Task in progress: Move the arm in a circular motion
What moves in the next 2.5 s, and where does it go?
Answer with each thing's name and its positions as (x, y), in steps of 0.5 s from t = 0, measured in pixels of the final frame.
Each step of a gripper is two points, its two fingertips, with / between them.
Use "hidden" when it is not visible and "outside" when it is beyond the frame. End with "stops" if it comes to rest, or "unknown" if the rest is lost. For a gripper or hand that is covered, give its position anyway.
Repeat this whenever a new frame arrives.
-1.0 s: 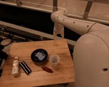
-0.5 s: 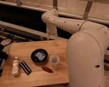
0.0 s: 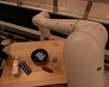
robot's right gripper: (42, 43)/(51, 41) (38, 46)/(48, 43) (37, 49)/(47, 46) (38, 52)/(48, 48) (40, 51)/(50, 47) (40, 50)/(51, 47)

